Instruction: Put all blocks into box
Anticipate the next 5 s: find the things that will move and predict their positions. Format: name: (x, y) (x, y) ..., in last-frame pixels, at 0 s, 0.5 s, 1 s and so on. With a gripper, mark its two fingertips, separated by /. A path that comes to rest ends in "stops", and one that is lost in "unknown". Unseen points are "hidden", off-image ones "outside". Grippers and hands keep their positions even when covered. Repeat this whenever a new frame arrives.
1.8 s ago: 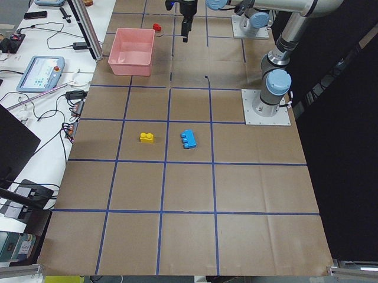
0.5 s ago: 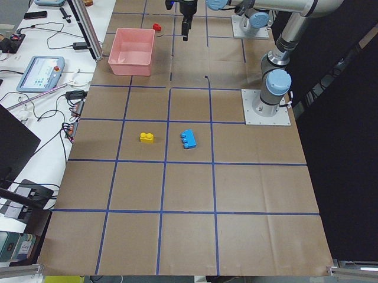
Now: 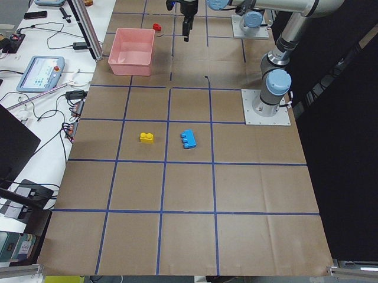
robot's left gripper: (186, 42)/(190, 31) (188, 46)/(192, 36) (182, 69)/(192, 59) (183, 92)/(197, 83) (183, 110)/(199, 103) (181, 126)/(197, 120) (180, 137)/(196, 131) (176, 138)/(192, 134) (178, 138)/(193, 134) (179, 138)/(195, 134) (182, 138)/(193, 135)
robot's right gripper: outside outside outside outside outside (188, 5)/outside (188, 7)/(186, 2) (189, 9)/(187, 4) stops

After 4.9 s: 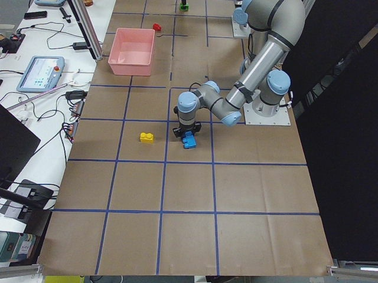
blue block: (188, 139) (182, 127) (176, 114) (162, 82) (153, 63) (145, 46) (141, 46) (139, 51) (137, 56) stops
green block: (184, 8) hidden hidden hidden hidden hidden hidden hidden (157, 1) (153, 13) (148, 33)
robot's left gripper: (182, 138)/(193, 135) (181, 137)/(191, 134) (169, 113)/(178, 110) (155, 83)/(164, 79) (145, 59)/(153, 54) (140, 45)/(148, 42) (129, 42)/(137, 39) (127, 42)/(140, 37) (134, 59)/(148, 54) (145, 96)/(157, 86) (147, 128)/(154, 115)
robot's right gripper: (186, 10)/(185, 6) (184, 8)/(183, 4) outside outside outside outside outside outside outside (151, 19)/(154, 15) (144, 38)/(146, 33)

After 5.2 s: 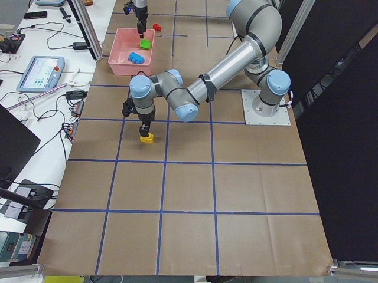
yellow block: (146, 138) (146, 138) (146, 138) (145, 136) (142, 134) (135, 103) (128, 65) (123, 55) (120, 58) (117, 61) (117, 61)
robot's left gripper: (147, 136)/(153, 121) (150, 141)/(152, 126) (150, 144)/(153, 129) (149, 145)/(151, 133) (147, 139)/(148, 133) (135, 108)/(135, 103) (129, 66)/(129, 61) (129, 40)/(128, 35) (131, 37)/(130, 30) (128, 41)/(128, 33) (135, 45)/(140, 35)
robot's right gripper: (144, 39)/(146, 34) (142, 33)/(146, 26) (148, 15)/(150, 8) (158, 10)/(160, 4) (159, 18)/(164, 12) (157, 26)/(164, 20) (156, 30)/(163, 24) (156, 31)/(163, 26) (158, 31)/(162, 28) (158, 30)/(161, 27) (156, 20)/(158, 18)

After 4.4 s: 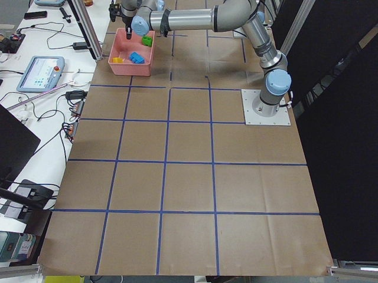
red block: hidden hidden hidden (145, 14) (142, 23) (137, 33) (138, 40) (139, 46) (141, 50) stops
robot's left gripper: (129, 39)/(129, 32) (131, 45)/(135, 34) (146, 45)/(156, 37) (159, 39)/(168, 30) (168, 37)/(174, 27) (173, 39)/(177, 28) (177, 40)/(181, 29) stops
robot's right gripper: (158, 30)/(161, 28) (156, 24)/(159, 21) (152, 13)/(155, 10) (147, 18)/(149, 16) (137, 34)/(138, 32) (137, 40)/(140, 34) (140, 41)/(143, 33) (144, 41)/(145, 33) (145, 38)/(146, 30) (149, 18)/(150, 10) outside

